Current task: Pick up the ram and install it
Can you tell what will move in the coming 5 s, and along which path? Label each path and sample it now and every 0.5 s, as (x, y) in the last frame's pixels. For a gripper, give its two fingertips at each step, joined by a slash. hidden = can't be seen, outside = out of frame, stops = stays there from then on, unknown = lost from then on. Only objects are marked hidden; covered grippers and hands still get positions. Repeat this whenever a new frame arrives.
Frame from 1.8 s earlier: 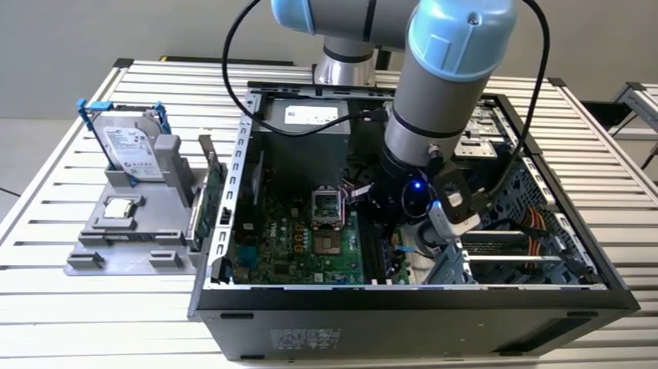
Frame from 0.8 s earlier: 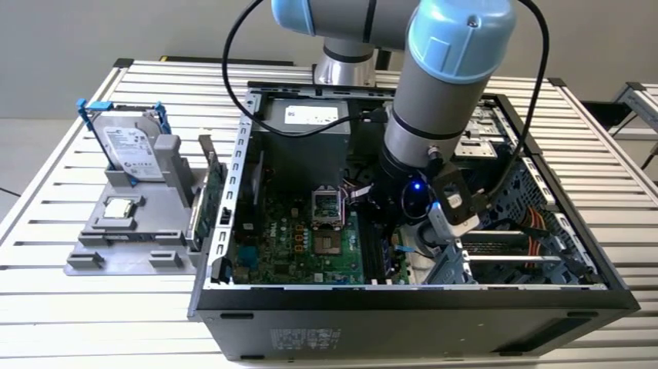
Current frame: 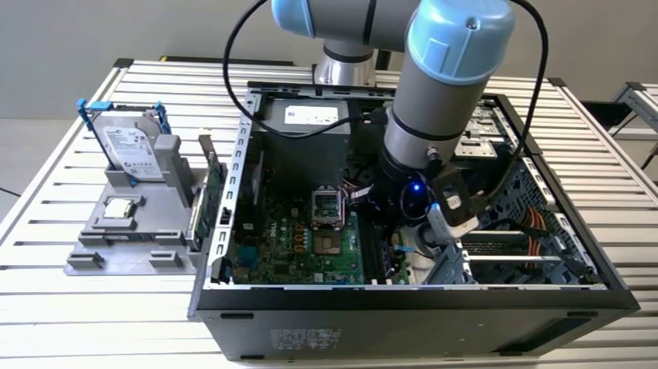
gripper: (385, 235)/(385, 235) (385, 237)/(385, 237) (385, 237)/(385, 237) (385, 238)/(385, 238) (414, 234)/(358, 232) (418, 226)/(360, 224) (419, 221)/(361, 219) (389, 226)/(389, 226) stops

